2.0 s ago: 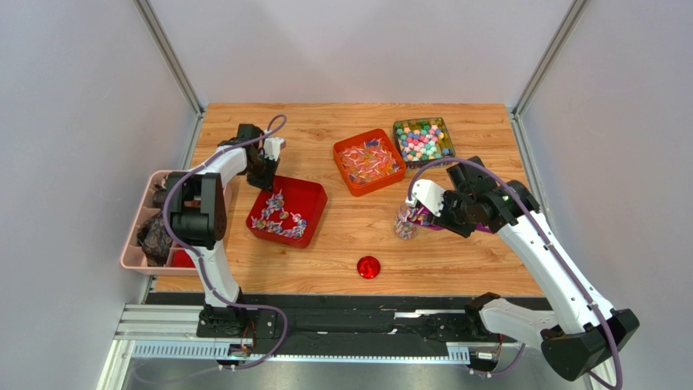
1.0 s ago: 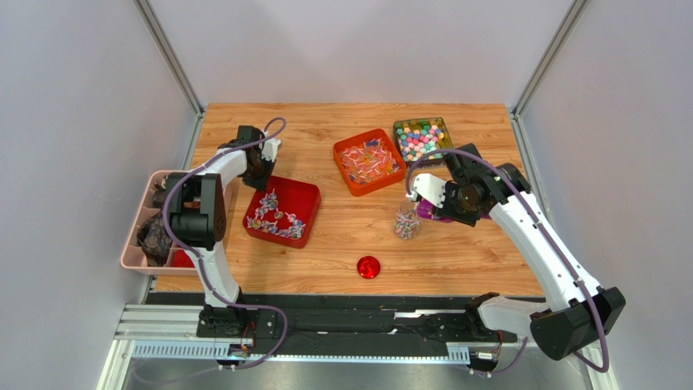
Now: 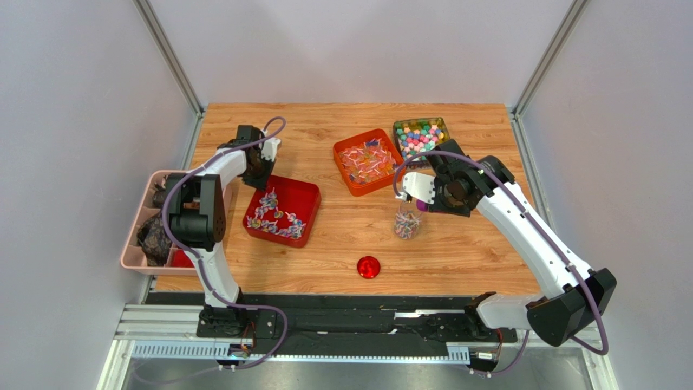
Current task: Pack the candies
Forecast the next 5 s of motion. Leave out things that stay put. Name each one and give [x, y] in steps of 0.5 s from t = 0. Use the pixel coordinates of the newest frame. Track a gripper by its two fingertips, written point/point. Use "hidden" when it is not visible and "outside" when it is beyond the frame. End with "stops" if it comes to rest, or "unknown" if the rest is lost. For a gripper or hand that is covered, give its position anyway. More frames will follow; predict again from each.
dark red candy tray: [281, 211] [281, 211] [281, 211] [281, 211] [283, 211] [283, 207] [279, 190] [275, 176] stops
purple scoop: [442, 204] hidden hidden [422, 175] [408, 182] [401, 172] [444, 171] [477, 195] [472, 208] [470, 214] [470, 217]
robot's left gripper: [264, 190]/[264, 190] [264, 189]/[264, 189] [264, 189]/[264, 189] [264, 189]/[264, 189] [265, 190]/[265, 190] [262, 187]/[269, 189] [257, 166]/[266, 169] [253, 151]/[262, 154] [258, 148]/[268, 151] [265, 151]/[275, 154] [275, 164]/[284, 169]
robot's right gripper: [460, 209]/[461, 200] [457, 208]/[457, 199] [453, 208]/[453, 199] [448, 180]/[450, 171] [415, 187]/[416, 178] [393, 192]/[396, 184] [456, 162]/[463, 158] [476, 211]/[483, 209] [469, 219]/[475, 216] [469, 219]/[477, 215] [466, 196]/[486, 185]

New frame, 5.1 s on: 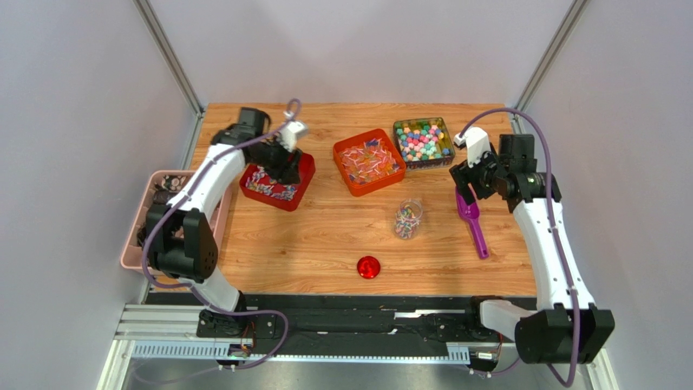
round red lid: [368, 266] [368, 266] [368, 266] hidden hidden hidden hidden [379, 199] [382, 193] hidden hidden
robot's left gripper: [293, 174]/[301, 182] [349, 226]/[348, 241] [362, 260]/[353, 280] [370, 263]/[357, 286] [368, 271]/[363, 280] [366, 277]/[366, 277] [370, 246]/[370, 246] [381, 199]/[381, 199] [379, 203]/[379, 203] [376, 206]/[376, 206] [376, 208]/[376, 208]
robot's right gripper: [460, 191]/[480, 177] [454, 194]/[475, 183] [455, 194]/[479, 182] [457, 192]/[484, 180] [459, 190]/[487, 179] [460, 189]/[488, 178] [453, 185]/[483, 165] [401, 209]/[409, 173] [396, 205]/[398, 169] [388, 212]/[387, 180] [392, 211]/[392, 180]

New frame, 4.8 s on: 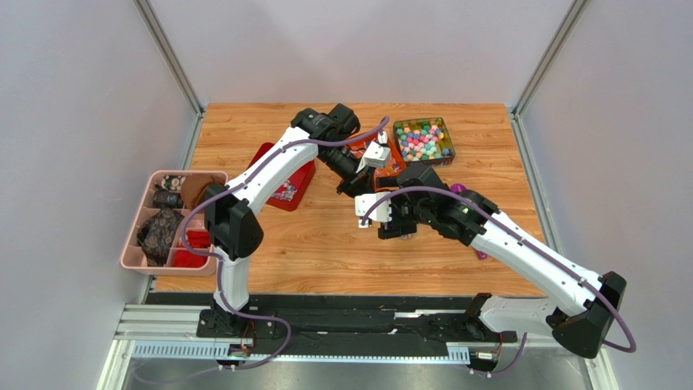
round red lid: hidden hidden hidden hidden [388, 184] [371, 197] [372, 193] [373, 190] [374, 188] stops
robot's left gripper: [376, 207]/[376, 207] [376, 210]/[376, 210] [376, 208]/[376, 208] [372, 180]/[367, 197] [365, 186]/[361, 202] [369, 175]/[366, 196] [370, 181]/[369, 193] [370, 192]/[369, 199] [370, 191]/[369, 198] [370, 192]/[370, 192] [375, 189]/[375, 189]
robot's right gripper: [393, 218]/[392, 186] [387, 211]/[385, 181] [382, 206]/[381, 202] [384, 204]/[384, 199] [386, 192]/[387, 188] [372, 203]/[372, 199] [372, 199]/[372, 196] [372, 191]/[373, 187] [374, 192]/[374, 189] [376, 193]/[376, 189] [392, 194]/[404, 162]

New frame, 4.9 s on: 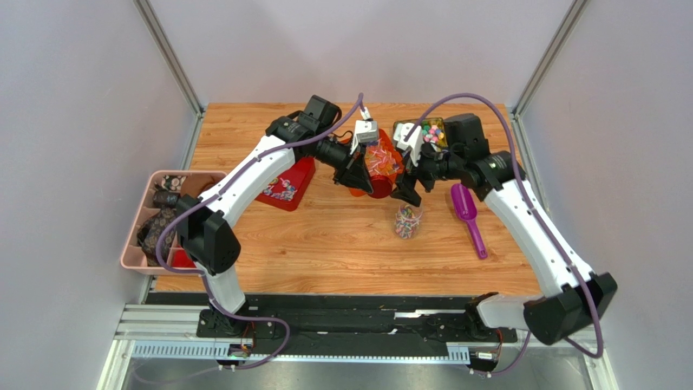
round red lid: [379, 187] hidden hidden hidden hidden hidden hidden hidden [427, 179] [429, 180] hidden
robot's left gripper: [374, 190]/[374, 190] [388, 182]/[388, 182] [386, 179]/[386, 179] [386, 179]/[386, 179] [386, 180]/[386, 180] [386, 180]/[386, 180] [381, 175]/[381, 177] [356, 185]/[366, 197] [378, 206]/[388, 227] [388, 223]/[398, 245] [394, 219]/[402, 243]
robot's right gripper: [391, 195]/[401, 164] [387, 199]/[397, 164] [388, 188]/[401, 155] [388, 189]/[396, 164] [384, 192]/[394, 162] [385, 189]/[392, 166] [388, 187]/[395, 164] [419, 172]/[432, 151] [422, 184]/[435, 164] [423, 187]/[436, 167] [432, 193]/[446, 175]

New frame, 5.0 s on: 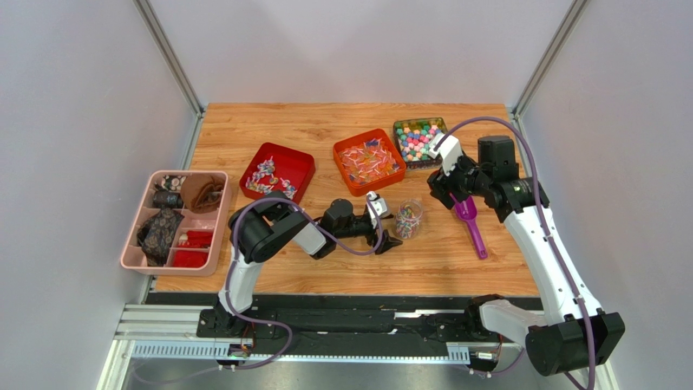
round red lid: hidden hidden [433, 194] [422, 204] [413, 208] [409, 206] [410, 206] stops
robot's left gripper: [395, 218]/[403, 242] [400, 217]/[409, 240] [409, 221]/[416, 241] stops
robot's right gripper: [432, 193]/[446, 175] [430, 195]/[443, 178] [427, 202]/[439, 185] [414, 218]/[423, 202] [408, 220]/[415, 205] [403, 219]/[410, 203] [404, 219]/[411, 203] stops

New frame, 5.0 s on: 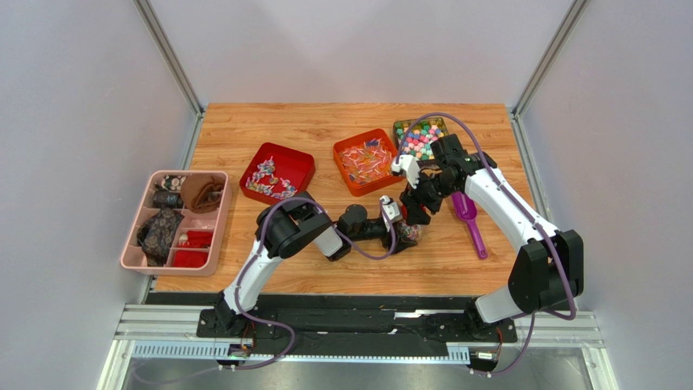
robot's right gripper: [407, 223]/[414, 207] [407, 222]/[414, 206] [410, 226]/[416, 209] [410, 225]/[416, 209] [410, 227]/[416, 211] [410, 225]/[416, 208] [410, 222]/[417, 206] [408, 228]/[415, 212] [407, 228]/[414, 211] [409, 232]/[416, 215] [411, 238]/[420, 218]

